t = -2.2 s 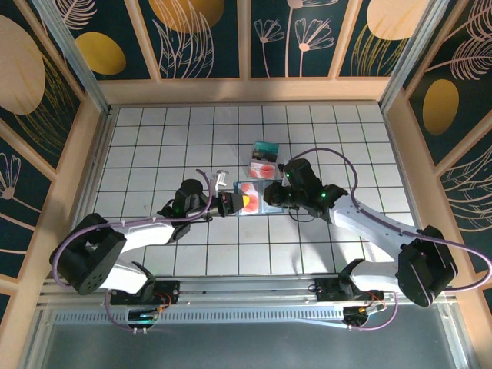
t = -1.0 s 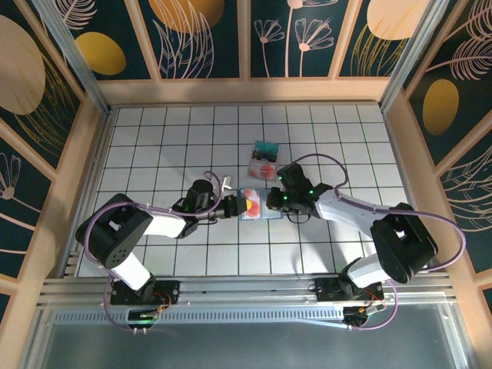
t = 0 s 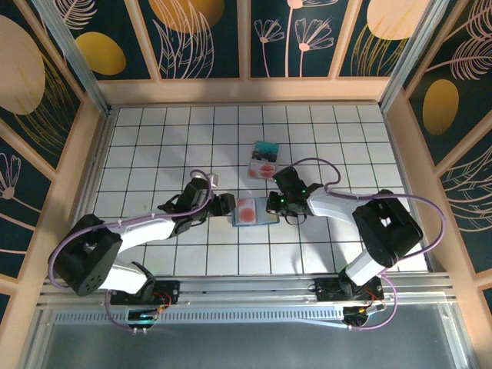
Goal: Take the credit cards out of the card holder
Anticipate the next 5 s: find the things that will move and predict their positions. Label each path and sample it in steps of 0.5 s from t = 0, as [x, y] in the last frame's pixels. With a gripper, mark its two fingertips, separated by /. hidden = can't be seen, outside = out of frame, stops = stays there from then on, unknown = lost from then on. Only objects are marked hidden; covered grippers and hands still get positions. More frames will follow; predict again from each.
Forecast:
robot's left gripper: [221, 202]/[233, 200] [226, 210]/[237, 209] [229, 209]/[237, 208] stops
robot's right gripper: [269, 208]/[271, 209] [263, 199]/[270, 201] [251, 205]/[259, 207] [249, 207]/[256, 209] [248, 208]/[253, 210] [247, 207]/[250, 208] [245, 205]/[247, 207] [248, 205]/[249, 206] [248, 204]/[251, 206] [250, 205]/[254, 207] [253, 204]/[255, 206]

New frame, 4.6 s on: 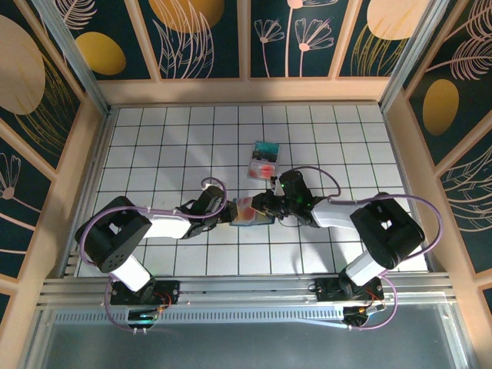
red and white credit card: [245, 209] [247, 209] [249, 209] [250, 208] [252, 205] [254, 203] [256, 203] [258, 202] [262, 197] [268, 178] [266, 160]
robot's left gripper: [230, 209]/[235, 209] [231, 209]/[235, 209] [230, 209]/[235, 208] [228, 209]/[237, 208] [221, 207]/[241, 206] [218, 202]/[244, 202] [218, 202]/[243, 203] [218, 202]/[242, 203] [217, 202]/[242, 203] [211, 203]/[237, 204] [209, 188]/[236, 187]
robot's right gripper: [251, 205]/[254, 207] [254, 205]/[255, 206] [258, 207]/[258, 207] [257, 206]/[257, 206] [259, 201]/[259, 201] [259, 200]/[259, 200] [263, 199]/[263, 199] [260, 201]/[263, 202] [263, 199]/[263, 199] [269, 176]/[269, 176] [272, 158]/[272, 158]

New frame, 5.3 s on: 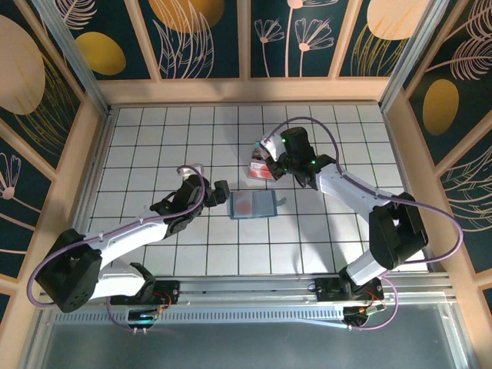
robot's right gripper: [269, 159]/[269, 159] [265, 160]/[265, 160] [267, 163]/[267, 163] [265, 163]/[265, 163] [261, 165]/[261, 165] [259, 162]/[259, 162] [262, 164]/[262, 164] [263, 163]/[264, 163] [264, 163]/[264, 163] stops

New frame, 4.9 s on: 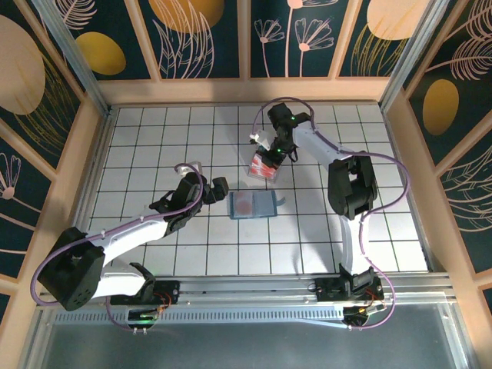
blue card holder: [254, 204] [254, 204] [254, 204] [254, 204] [254, 204] [254, 204] [254, 204] [254, 204] [259, 203] [263, 202] [263, 202]
robot's left gripper: [197, 187]/[221, 181] [197, 187]/[221, 181] [197, 186]/[221, 180] [193, 185]/[217, 178] [179, 190]/[203, 180] [175, 193]/[198, 181] [175, 193]/[198, 182] [178, 188]/[202, 177] [183, 184]/[208, 175] [196, 185]/[222, 181] [223, 185]/[248, 188]
robot's right gripper: [266, 164]/[266, 164] [266, 168]/[267, 166] [266, 164]/[269, 161] [267, 163]/[274, 159] [243, 202]/[252, 199] [235, 208]/[246, 205] [238, 210]/[247, 208] [242, 209]/[246, 208] [250, 204]/[256, 204] [261, 199]/[261, 199] [263, 199]/[263, 199]

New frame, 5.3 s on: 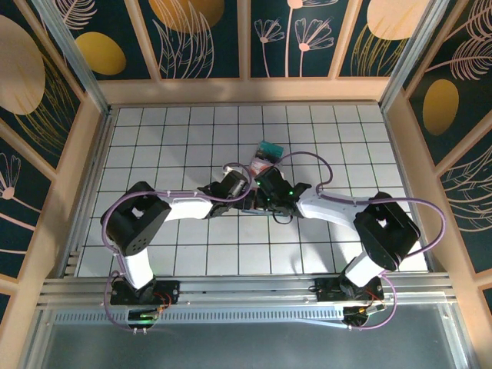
robot's left gripper: [224, 191]/[248, 195] [223, 191]/[248, 195] [217, 200]/[242, 203] [214, 202]/[239, 203] [215, 200]/[241, 200] [214, 202]/[239, 202] stops
robot's right gripper: [262, 200]/[262, 200] [271, 201]/[274, 201] [281, 200]/[286, 201] [281, 195]/[282, 195] [273, 199]/[273, 199] [278, 205]/[278, 205] [274, 197]/[277, 198] [259, 200]/[267, 202] [256, 201]/[263, 202] [254, 202]/[258, 202] [253, 200]/[256, 201]

